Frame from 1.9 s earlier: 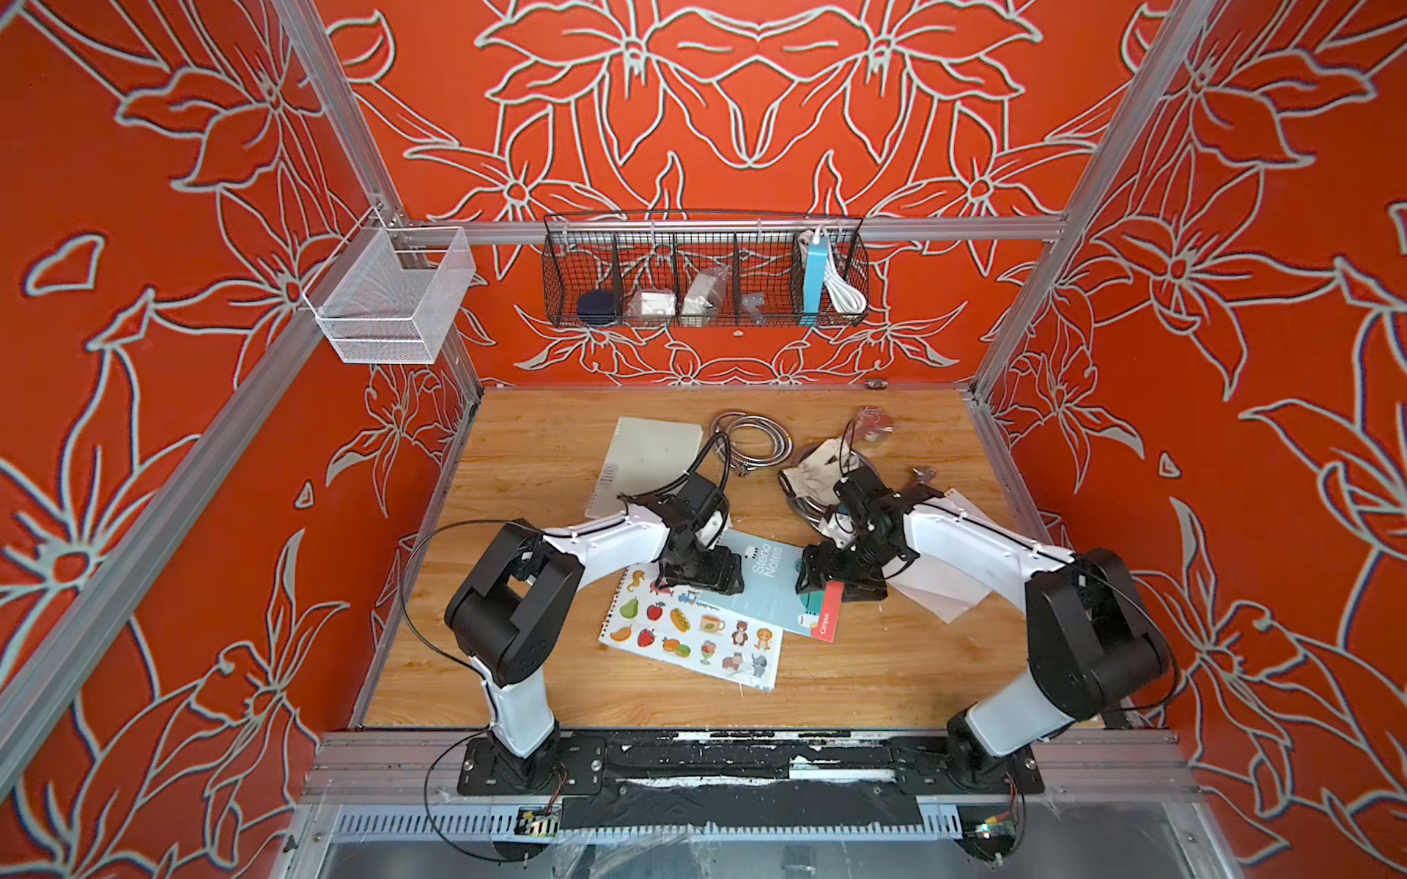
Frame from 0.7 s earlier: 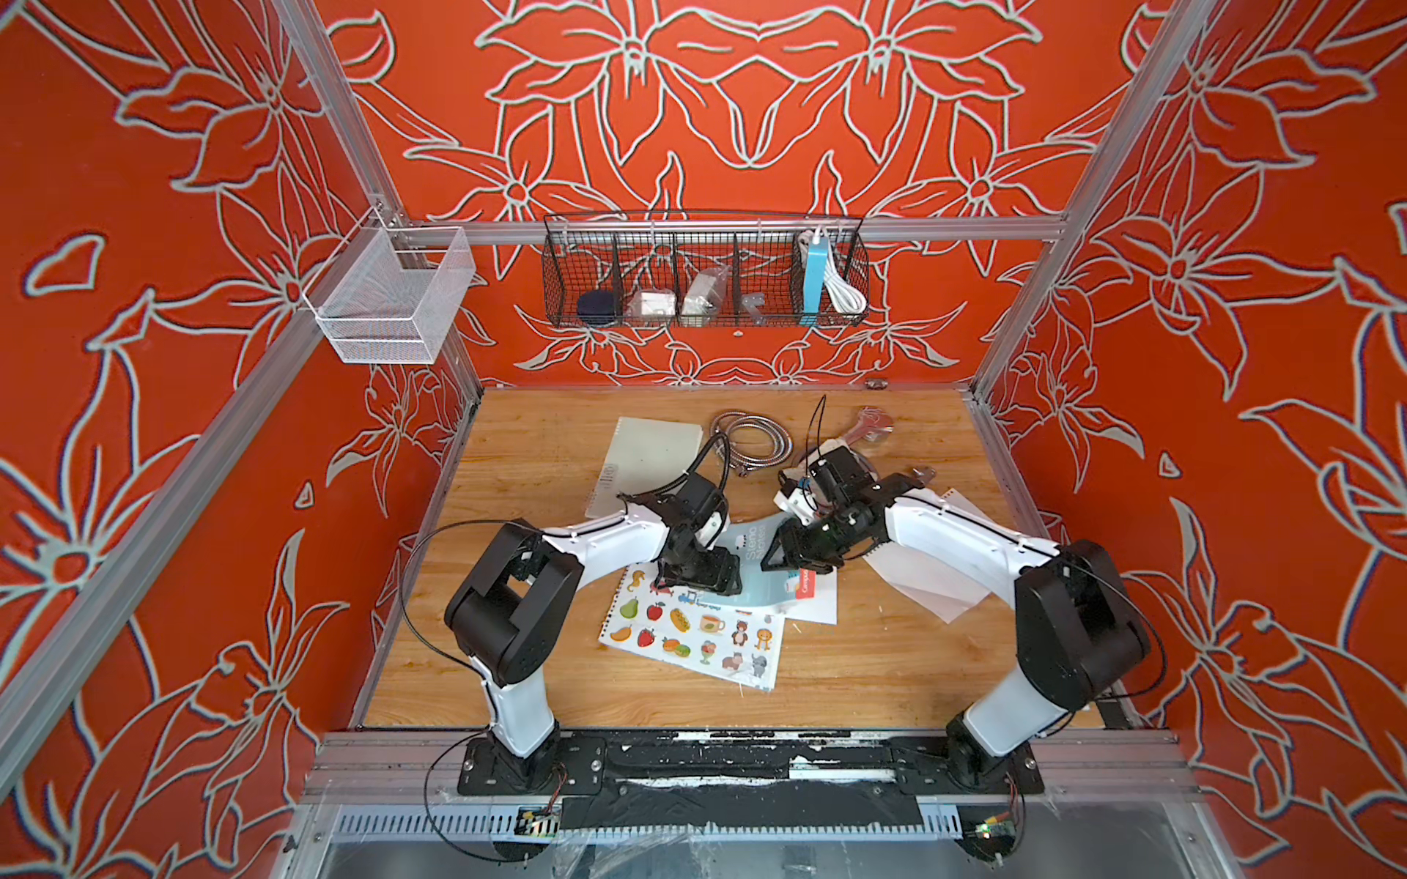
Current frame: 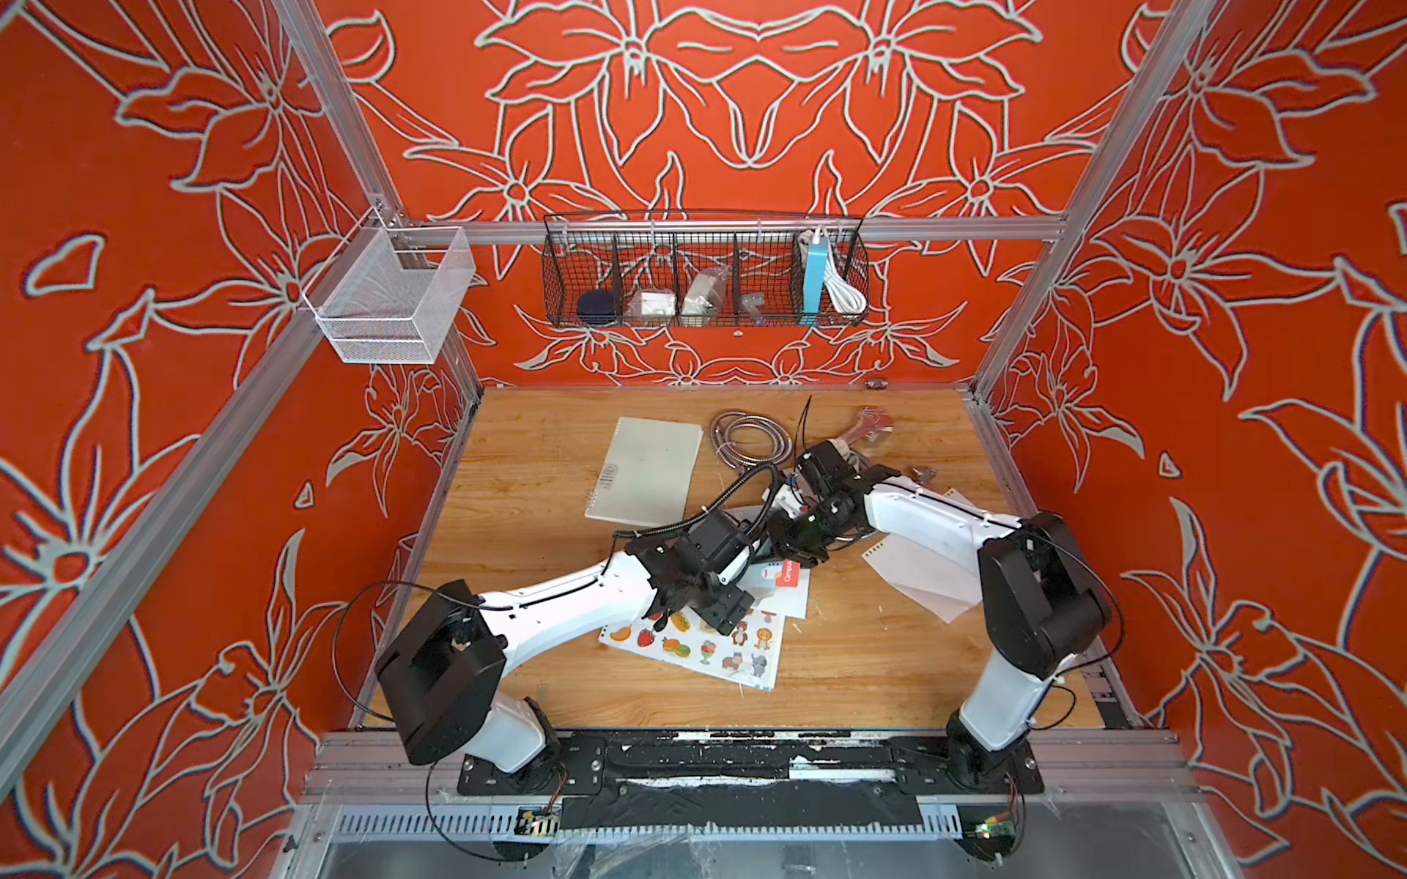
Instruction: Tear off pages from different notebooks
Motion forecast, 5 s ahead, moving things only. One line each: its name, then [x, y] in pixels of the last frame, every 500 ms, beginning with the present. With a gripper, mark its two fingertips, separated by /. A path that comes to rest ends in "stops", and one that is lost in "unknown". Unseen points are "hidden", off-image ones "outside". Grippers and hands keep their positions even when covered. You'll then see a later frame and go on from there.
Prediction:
light blue spiral notebook with white pages: [741, 565] [743, 563] [743, 560] [743, 563] [741, 565] [741, 565] [742, 566] [747, 569] [747, 559] [723, 540] [699, 539]
left gripper: [666, 617]/[728, 633] [671, 617]/[723, 622] [668, 626]/[723, 628] [673, 631]/[734, 633] [682, 635]/[732, 641] [683, 637]/[732, 638] [694, 632]/[738, 629] [698, 623]/[739, 620] [695, 595]/[717, 600] [664, 575]/[680, 570] [623, 589]/[643, 580]
right gripper: [756, 558]/[789, 558] [761, 556]/[791, 556] [763, 556]/[794, 556] [763, 561]/[794, 561] [761, 563]/[794, 563] [762, 564]/[795, 564] [766, 564]/[799, 565] [778, 558]/[810, 561] [819, 533]/[850, 545] [813, 557]/[857, 571] [794, 559]/[837, 567]

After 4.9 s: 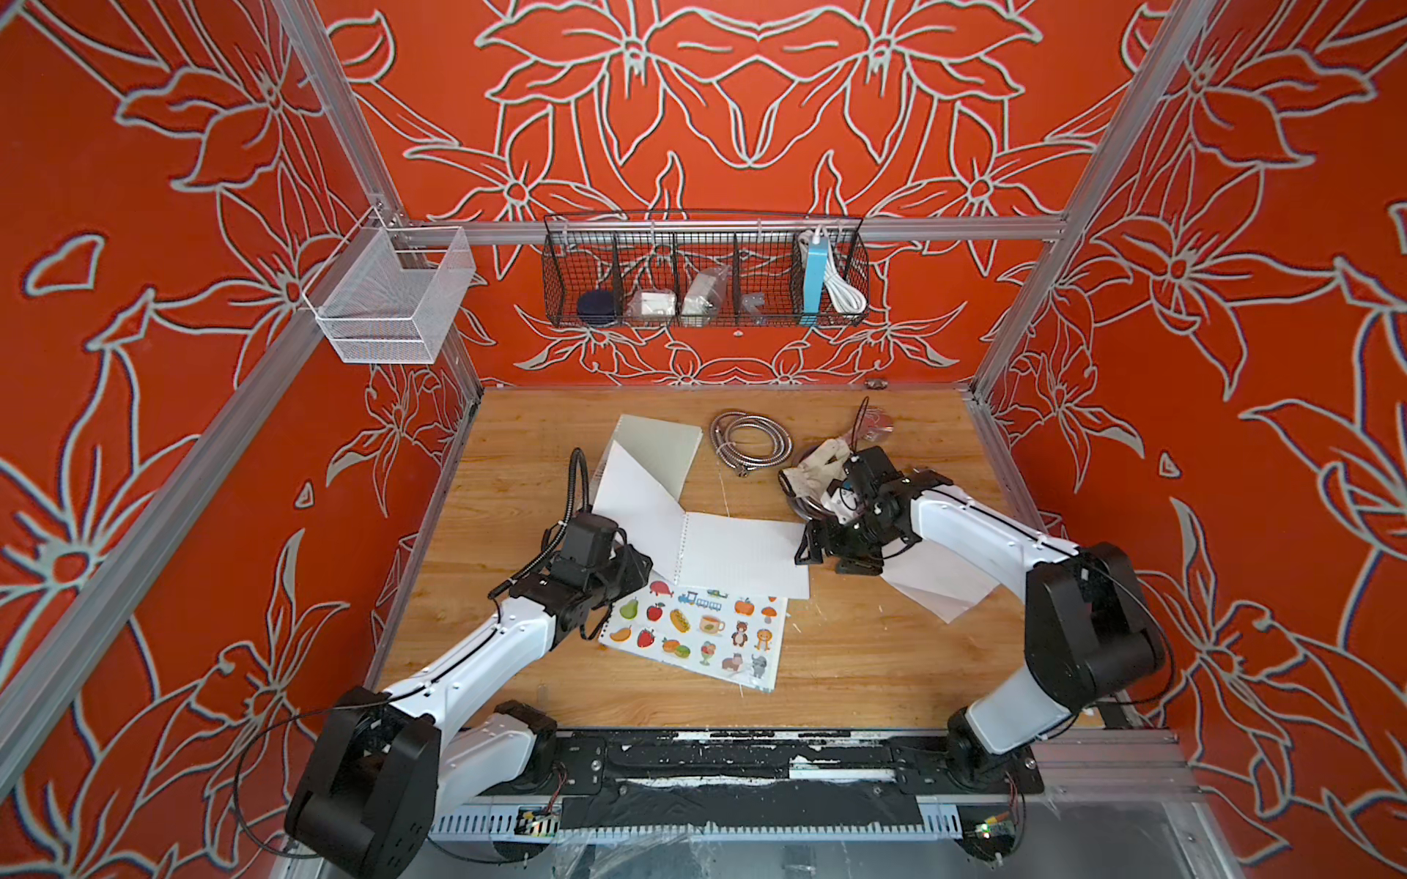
light blue spiral notebook with white pages: [701, 538] [681, 545] [665, 549] stops
left gripper: [629, 587]/[648, 578] [588, 602]/[608, 590] [567, 598]/[586, 583] [591, 590]/[631, 575] [613, 583]/[669, 565] [622, 576]/[681, 559] [702, 580]/[735, 585] [737, 594]/[761, 580] stops
right gripper: [796, 560]/[840, 569] [781, 551]/[821, 557] [768, 545]/[808, 550] [762, 548]/[798, 549] [759, 549]/[791, 549] [760, 549]/[779, 549] [759, 551]/[770, 551] [761, 541]/[772, 543] [762, 541]/[773, 543] [765, 541]/[784, 545] [770, 538]/[795, 545]

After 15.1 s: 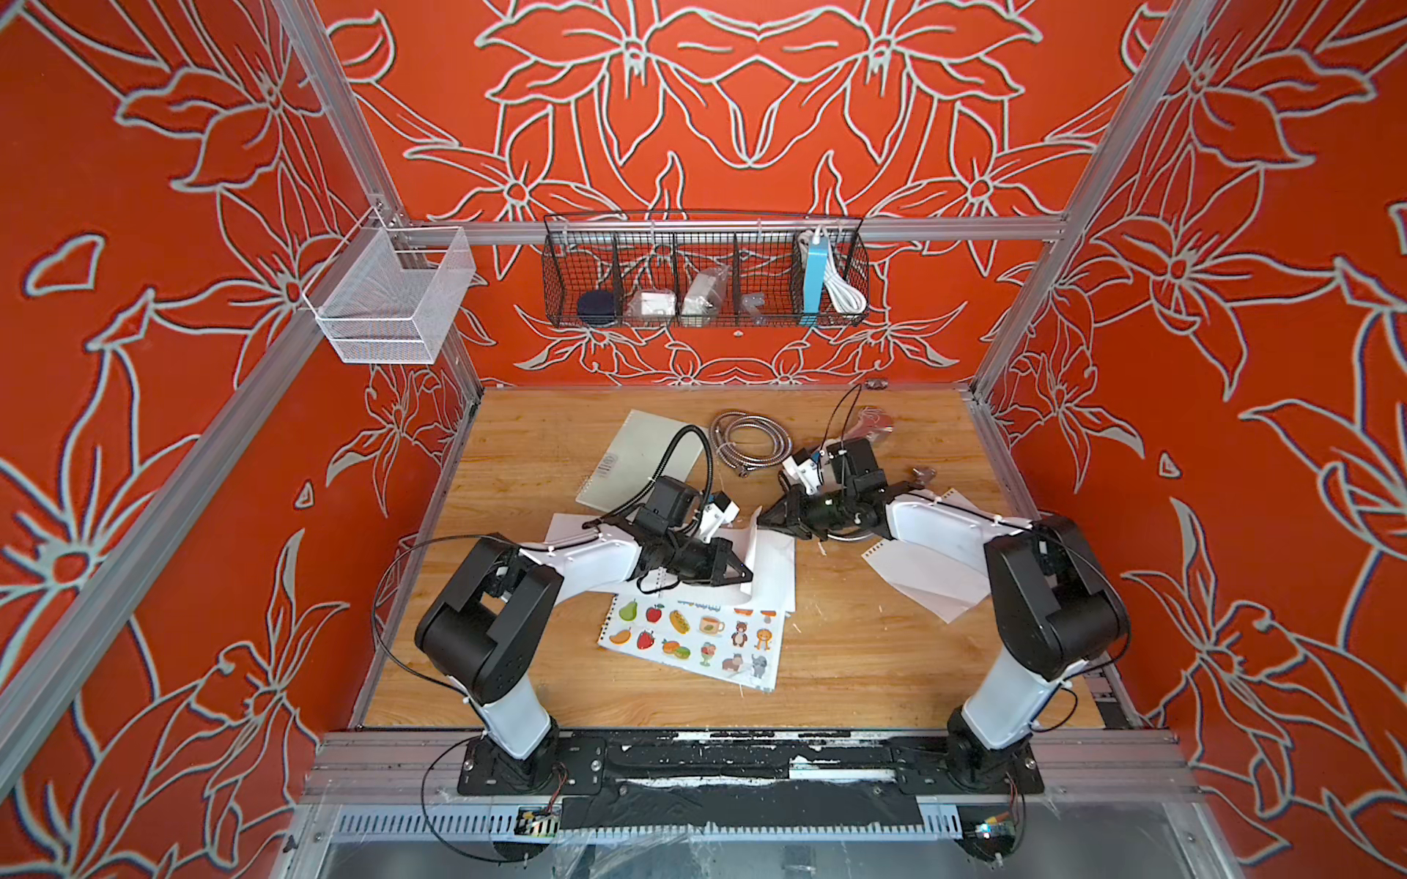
left gripper: [730, 585]/[754, 578] [730, 585]/[754, 578] [735, 574]/[759, 566] [739, 563]/[763, 554] [736, 557]/[758, 549] [723, 557]/[746, 549] [715, 558]/[739, 549] [713, 557]/[737, 548] [710, 556]/[734, 547] [714, 552]/[739, 541] [693, 574]/[716, 566]
right gripper: [756, 519]/[765, 530] [754, 527]/[763, 536] [752, 530]/[762, 539] [750, 533]/[761, 542] [748, 534]/[761, 544] [754, 539]/[765, 549] [751, 553]/[762, 561] [740, 570]/[754, 577] [728, 587]/[745, 593] [741, 585]/[754, 593] [733, 556]/[744, 564]

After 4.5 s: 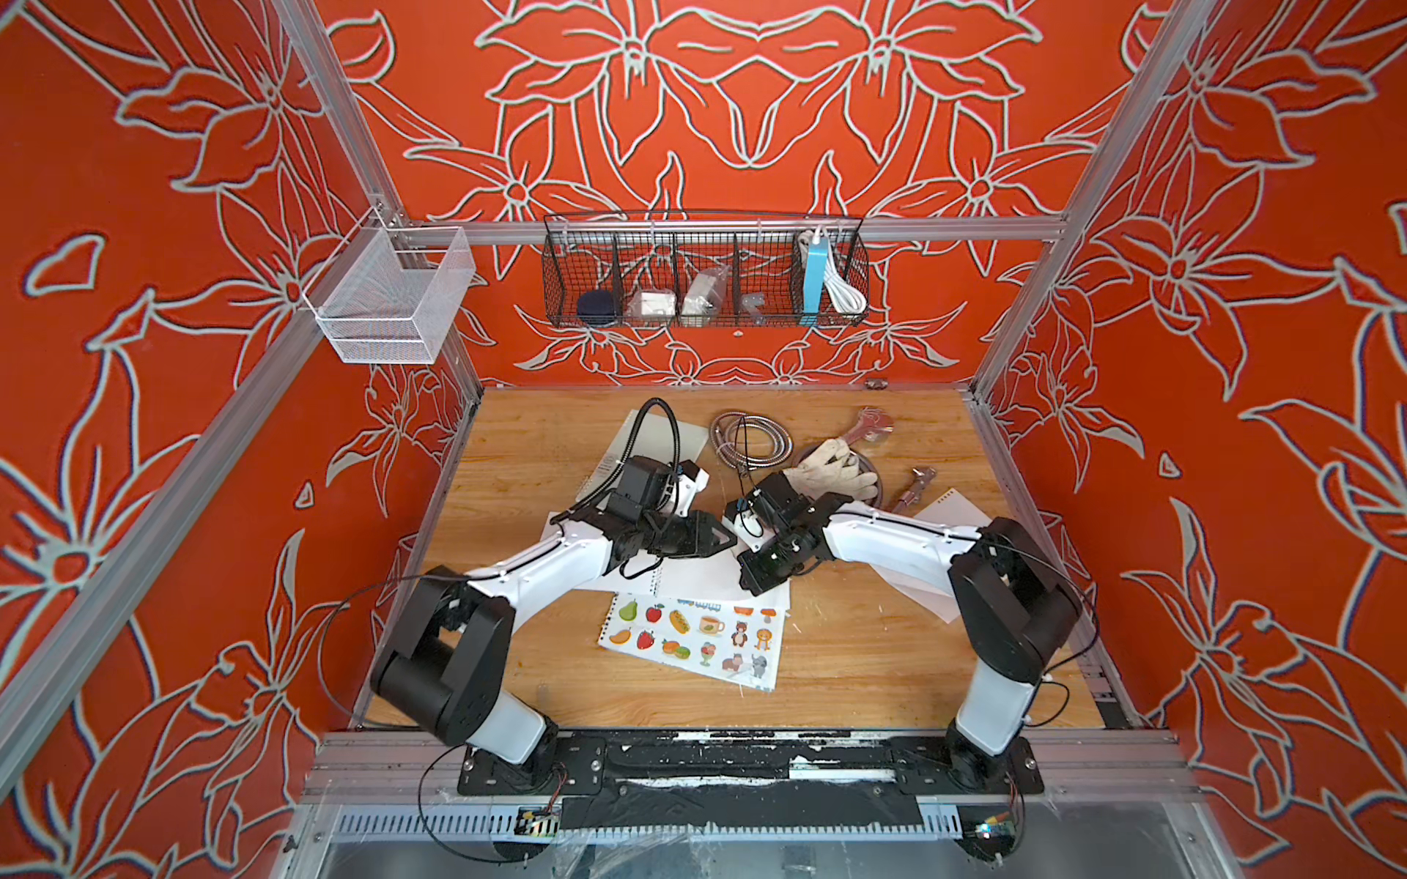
light blue spiral notebook with white pages: [666, 556] [663, 544] [660, 532] [666, 528] [670, 524] [668, 519] [668, 514] [672, 507] [674, 502] stops
left gripper: [714, 552]/[739, 541] [693, 574]/[716, 566] [671, 596]/[693, 591] [677, 587]/[696, 578] [680, 580]/[697, 567] [673, 577]/[689, 565] [669, 569]/[685, 559] [671, 553]/[687, 544] [676, 544]/[692, 533] stops
right gripper: [741, 585]/[754, 593] [733, 556]/[744, 564] [725, 527]/[734, 534] [724, 512]/[733, 518] [723, 499]/[732, 505] [723, 497]/[732, 504] [722, 498]/[731, 504] stops

